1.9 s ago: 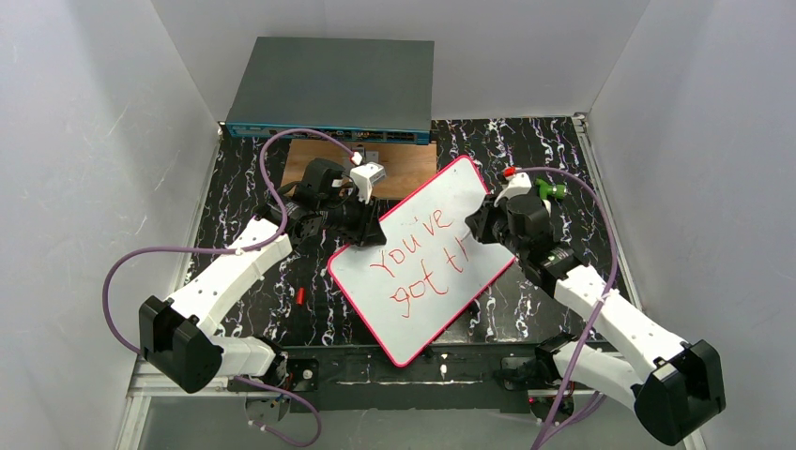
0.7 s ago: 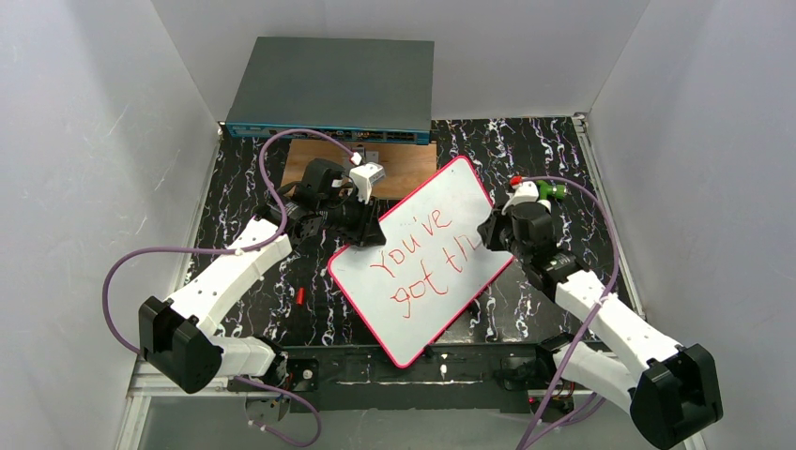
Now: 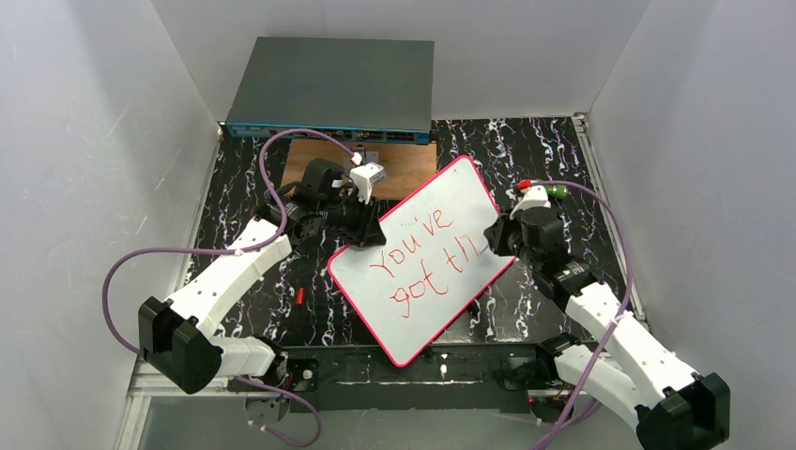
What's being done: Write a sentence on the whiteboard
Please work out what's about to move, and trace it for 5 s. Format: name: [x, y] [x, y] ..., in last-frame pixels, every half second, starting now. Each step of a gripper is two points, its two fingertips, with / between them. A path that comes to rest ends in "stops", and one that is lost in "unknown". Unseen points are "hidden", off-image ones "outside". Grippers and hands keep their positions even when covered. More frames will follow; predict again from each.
white marker with red tip: [495, 240] [495, 234] [495, 228] [495, 222] [499, 225] [501, 207] [495, 202] [490, 202] [490, 204] [495, 203] [507, 202]
robot's right gripper: [487, 229]/[490, 229] [484, 205]/[487, 205] [485, 204]/[488, 204] [486, 209]/[488, 209] [490, 226]/[493, 226] [495, 199]/[498, 200] [487, 192]/[489, 192] [482, 193]/[484, 193] [485, 198]/[488, 198] [491, 189]/[493, 190] [510, 193]/[512, 194]

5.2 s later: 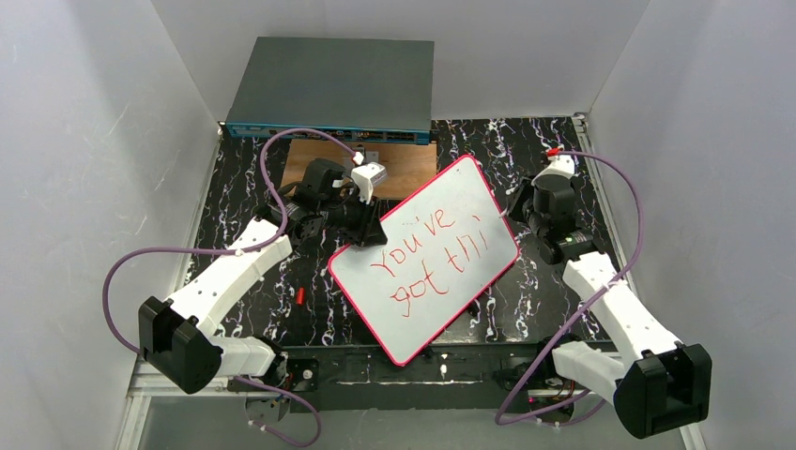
white marker with red tip: [515, 203] [515, 205] [511, 207] [511, 212] [511, 216] [514, 218] [513, 227] [511, 230] [507, 227] [488, 227] [475, 215]
robot's right gripper: [511, 196]/[514, 196] [510, 200]/[513, 200] [505, 201]/[508, 202] [500, 201]/[502, 201] [500, 210]/[503, 211] [507, 212]/[509, 212] [508, 213]/[510, 213] [505, 225]/[508, 225] [503, 220]/[505, 221] [499, 216]/[502, 216] [475, 217]/[478, 217]

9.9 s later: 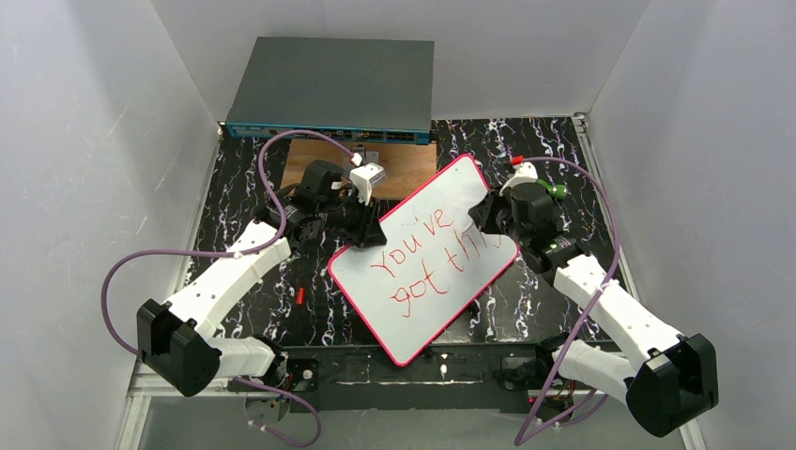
white marker with red tip: [479, 220] [481, 222] [481, 223] [480, 223] [475, 223] [471, 224] [499, 224] [518, 268] [529, 279] stops
robot's right gripper: [472, 209]/[474, 209] [474, 212]/[476, 212] [473, 214]/[475, 214] [470, 215]/[472, 215] [463, 216]/[465, 216] [461, 217]/[463, 217] [501, 214]/[504, 214] [522, 270]/[524, 272] [528, 282]/[530, 283] [523, 284]/[526, 288] [521, 273]/[540, 289]

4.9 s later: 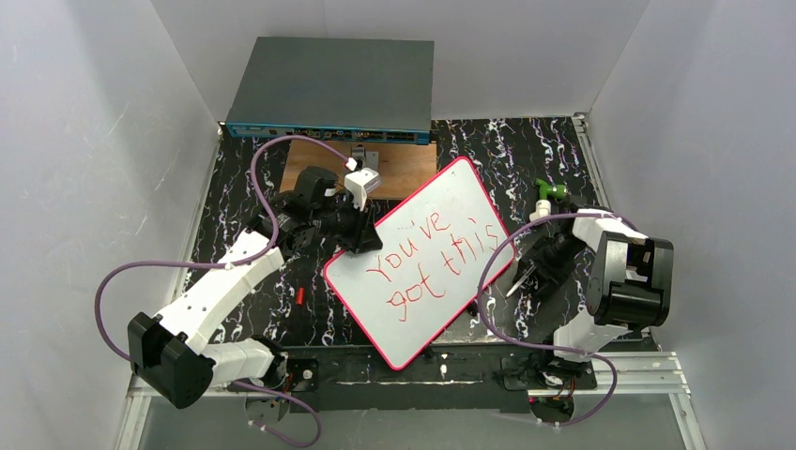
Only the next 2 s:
robot's right gripper: [517, 278]/[535, 293] [526, 264]/[545, 280] [524, 256]/[541, 272] [528, 241]/[545, 258] [533, 236]/[552, 254]

